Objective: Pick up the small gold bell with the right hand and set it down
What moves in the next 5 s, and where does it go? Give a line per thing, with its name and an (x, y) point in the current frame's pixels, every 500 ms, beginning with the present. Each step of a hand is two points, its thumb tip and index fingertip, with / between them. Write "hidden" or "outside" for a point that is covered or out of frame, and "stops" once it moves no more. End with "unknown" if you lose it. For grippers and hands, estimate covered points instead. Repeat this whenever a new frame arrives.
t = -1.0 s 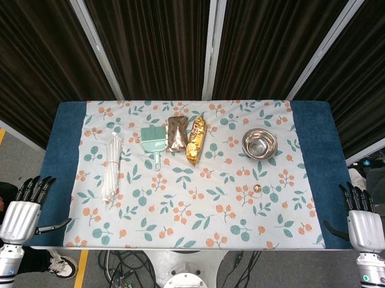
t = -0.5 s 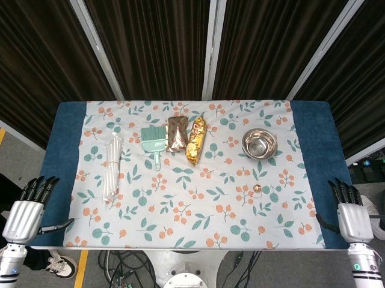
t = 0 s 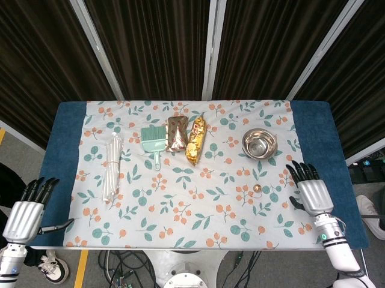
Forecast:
small gold bell: (257, 188) (257, 188) (257, 188) (257, 188) (257, 188) (257, 188) (257, 188) (258, 187) (259, 179) (263, 180) (271, 178)
right hand: (290, 197)/(286, 165) (269, 192)/(262, 169) (261, 189)/(256, 175) (259, 188)/(255, 180) (259, 187)/(256, 183) (259, 187)/(257, 184) (259, 187)/(258, 185) (260, 185)/(258, 183) (261, 179)/(259, 176) (265, 180)/(263, 177) (270, 177)/(268, 175)

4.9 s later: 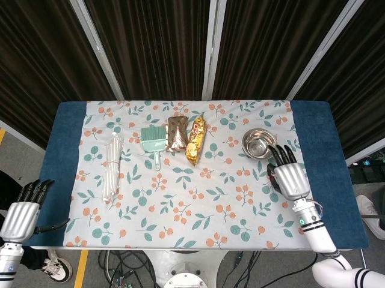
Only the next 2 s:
small gold bell: (272, 177) (266, 181) (247, 186) (243, 188) (240, 189)
right hand: (271, 177)/(269, 175) (265, 179)/(263, 177) (248, 186)/(245, 183) (246, 188)/(243, 185) (260, 195)/(255, 168)

